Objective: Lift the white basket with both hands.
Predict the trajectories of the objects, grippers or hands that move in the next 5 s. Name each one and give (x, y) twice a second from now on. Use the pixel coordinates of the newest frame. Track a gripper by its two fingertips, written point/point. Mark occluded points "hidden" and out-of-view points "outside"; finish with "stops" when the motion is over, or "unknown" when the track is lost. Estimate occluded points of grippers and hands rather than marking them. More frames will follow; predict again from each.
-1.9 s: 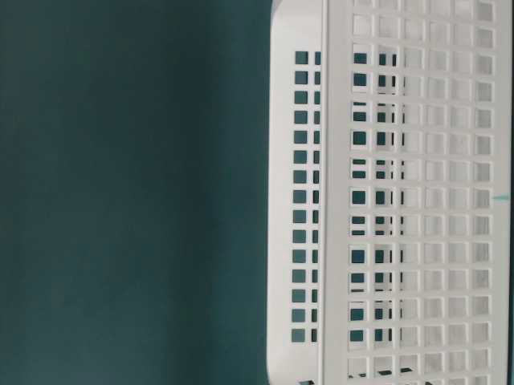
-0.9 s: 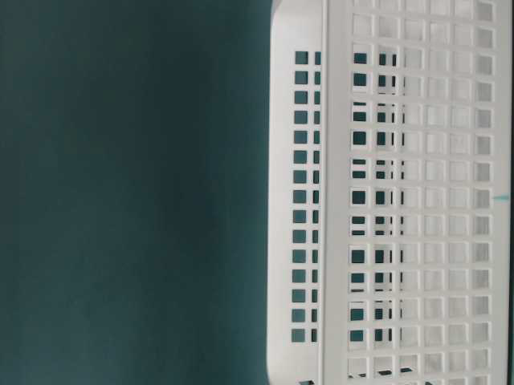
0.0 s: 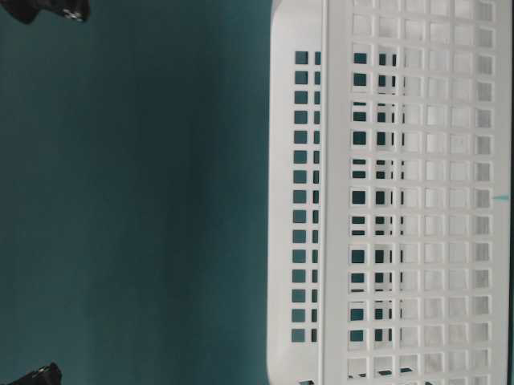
white plastic basket: (390, 195) (390, 195) (390, 195) (390, 195) (390, 195) (390, 195) (390, 195) (388, 195) (324, 194) (177, 192) (85, 185)
left gripper: outside outside outside outside (339, 350)/(332, 348) (360, 349)/(352, 347) (373, 375)/(363, 380) (372, 376)/(361, 381) (304, 380)/(296, 383) (162, 383)/(153, 383) outside
right gripper: outside outside outside outside (375, 25)/(368, 31) (391, 36)/(384, 44) (394, 20)/(398, 7) (391, 21)/(397, 8) (328, 20)/(331, 8) (207, 15)/(194, 4) outside

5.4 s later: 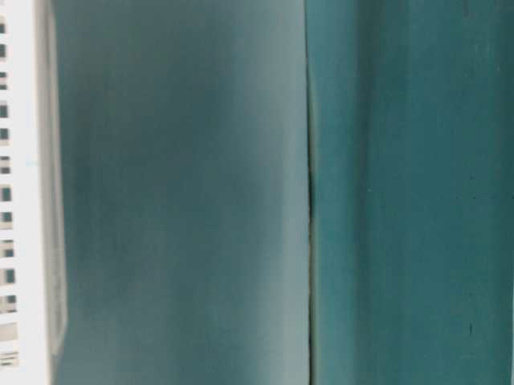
white plastic basket: (16, 180) (8, 184) hidden hidden (14, 184) (58, 189) (141, 193) (231, 194) (321, 194) (363, 195) (381, 196)
left gripper: outside outside outside outside outside (51, 375)/(40, 381) (112, 374)/(109, 382) (209, 373)/(219, 382) (305, 372)/(328, 383) (356, 379)/(366, 383) (373, 379)/(379, 383)
right gripper: outside outside outside outside outside (79, 21)/(104, 8) (134, 20)/(158, 8) (221, 20)/(243, 7) (308, 19)/(328, 6) (355, 16)/(374, 4) (376, 15)/(394, 4)

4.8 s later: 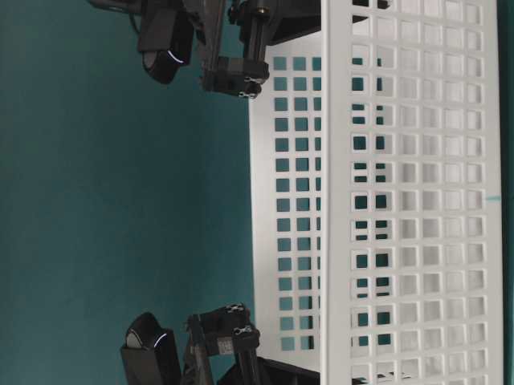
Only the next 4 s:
white plastic basket: (378, 196) (384, 196) (389, 196) stops
left gripper: (371, 380)/(377, 383) (375, 378)/(382, 383) (379, 373)/(383, 381) (384, 354)/(372, 362) (364, 326)/(354, 336) (306, 345)/(301, 343) (184, 364)/(181, 369) (37, 369)/(37, 377) outside
right gripper: (373, 16)/(390, 5) (380, 14)/(399, 3) (385, 13)/(406, 2) (387, 26)/(402, 17) (384, 54)/(382, 60) (326, 44)/(322, 50) (214, 25)/(214, 28) (67, 53)/(133, 20) outside

